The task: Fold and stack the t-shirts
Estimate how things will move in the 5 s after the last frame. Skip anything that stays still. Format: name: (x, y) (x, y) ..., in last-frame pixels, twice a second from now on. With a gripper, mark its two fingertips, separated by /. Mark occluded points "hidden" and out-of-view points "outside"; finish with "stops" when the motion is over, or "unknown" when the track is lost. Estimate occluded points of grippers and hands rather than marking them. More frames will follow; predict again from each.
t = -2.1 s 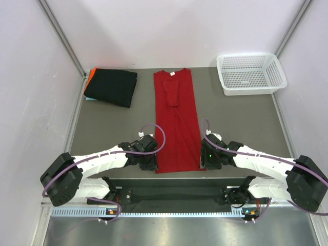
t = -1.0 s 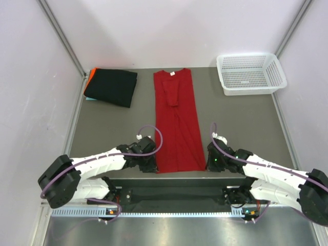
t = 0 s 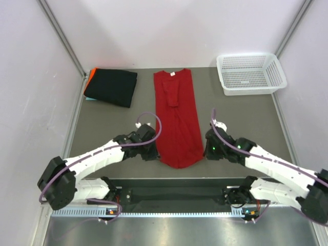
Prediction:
red t-shirt: (177, 119) (176, 109) (176, 102) (175, 100) (175, 99) (175, 99) (175, 99) (175, 100) (174, 102) stops
robot's left gripper: (160, 158)/(160, 158) (160, 118)/(160, 118) (158, 96)/(158, 96) (156, 97)/(156, 97) (145, 91)/(151, 87) (148, 113)/(153, 110) (153, 120)/(157, 117) (158, 121)/(158, 121) (158, 125)/(158, 125) (157, 124)/(159, 123) (160, 131)/(160, 131)
robot's right gripper: (204, 154)/(204, 154) (197, 122)/(197, 122) (197, 96)/(197, 96) (193, 99)/(193, 99) (194, 87)/(198, 87) (198, 113)/(204, 114) (196, 120)/(202, 120) (196, 123)/(199, 123) (199, 124)/(199, 124) stops

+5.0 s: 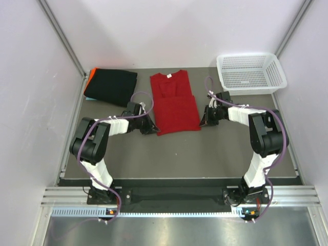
robot's left gripper: (160, 131)/(160, 131) (158, 130)/(158, 130) (157, 131)/(157, 131) (157, 132)/(157, 132) (152, 123)/(156, 122) (154, 108)/(157, 107) (154, 107)/(154, 107) (154, 107)/(154, 107) (149, 108)/(153, 105) (148, 130)/(153, 126) (155, 134)/(160, 130)
robot's right gripper: (200, 125)/(200, 125) (202, 128)/(202, 128) (202, 130)/(204, 130) (202, 127)/(205, 127) (200, 116)/(205, 117) (195, 105)/(200, 106) (192, 101)/(192, 101) (193, 100)/(193, 100) (194, 97)/(199, 99) (202, 116)/(208, 122) (200, 124)/(205, 130)

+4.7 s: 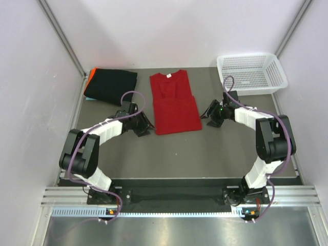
red t-shirt: (175, 103) (175, 103) (175, 104) (176, 108) (179, 123) (179, 118) (179, 112) (176, 107) (173, 104) stops
robot's left gripper: (150, 133)/(155, 129) (157, 135)/(161, 131) (158, 133)/(158, 133) (159, 136)/(159, 136) (163, 152)/(163, 152) (164, 138)/(164, 138) (157, 105)/(157, 105) (154, 95)/(154, 95) (148, 91)/(150, 89) (153, 103)/(159, 101) (152, 118)/(156, 116)
robot's right gripper: (200, 118)/(207, 124) (197, 124)/(203, 130) (200, 128)/(200, 128) (203, 131)/(203, 131) (212, 143)/(212, 143) (211, 132)/(211, 132) (198, 97)/(198, 97) (189, 89)/(189, 89) (184, 81)/(187, 83) (191, 95)/(196, 97) (193, 111)/(198, 111)

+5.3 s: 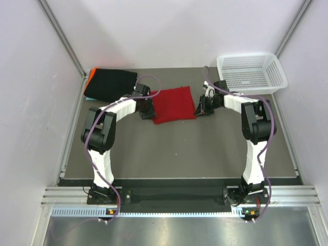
red t-shirt: (173, 105) (173, 105) (173, 105) (172, 104) (172, 104) (172, 104) (172, 104) (172, 103) (172, 103) (172, 103) (173, 112)
robot's left gripper: (151, 118)/(156, 117) (152, 96)/(156, 95) (154, 96)/(157, 95) (152, 93)/(156, 92) (151, 90)/(154, 89) (149, 89)/(153, 87) (143, 85)/(150, 83) (150, 127)/(156, 123) (154, 123)/(159, 120) (154, 121)/(154, 121) (153, 127)/(153, 127)
robot's right gripper: (194, 115)/(195, 116) (193, 114)/(197, 114) (192, 108)/(197, 109) (188, 93)/(192, 94) (186, 91)/(187, 91) (186, 87)/(189, 89) (190, 87)/(196, 89) (195, 114)/(202, 117) (192, 114)/(198, 117) (194, 117)/(194, 117) (197, 129)/(197, 129)

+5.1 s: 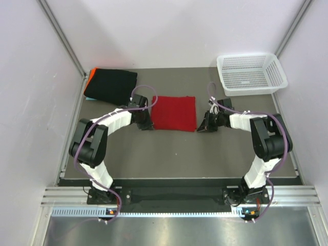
red t-shirt: (174, 113) (173, 113) (173, 113) (173, 114) (173, 114) (173, 114) (173, 115) (173, 114) (173, 114) (173, 114) (162, 108)
robot's left gripper: (152, 128)/(153, 128) (145, 124)/(150, 122) (151, 126)/(155, 125) (145, 130)/(149, 128) (156, 118)/(159, 117) (154, 117)/(157, 116) (164, 126)/(167, 124) (148, 111)/(154, 109) (150, 113)/(157, 111) (157, 110)/(157, 110) (150, 100)/(150, 100)
robot's right gripper: (198, 130)/(198, 130) (197, 123)/(197, 123) (168, 116)/(168, 116) (169, 119)/(169, 119) (170, 120)/(170, 120) (174, 118)/(174, 118) (174, 124)/(174, 124) (176, 119)/(176, 119) (179, 107)/(181, 107) (180, 109)/(181, 109) (179, 109)/(181, 110)

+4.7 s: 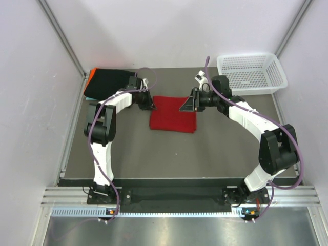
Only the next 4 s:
red t-shirt: (173, 114) (152, 102) (123, 82) (117, 83) (114, 83) (113, 83) stops
robot's left gripper: (155, 108)/(155, 108) (141, 91)/(141, 91) (121, 68)/(121, 68) (108, 68)/(108, 68) (93, 71)/(93, 71) (86, 73)/(99, 73) (129, 80)/(145, 78) (146, 114)/(159, 115) (146, 110)/(158, 111)
robot's right gripper: (180, 109)/(181, 110) (180, 109)/(182, 109) (183, 107)/(184, 107) (188, 104)/(190, 105) (190, 103)/(191, 104) (190, 103)/(192, 104) (195, 102)/(205, 104) (208, 114)/(221, 115) (210, 115)/(222, 117)

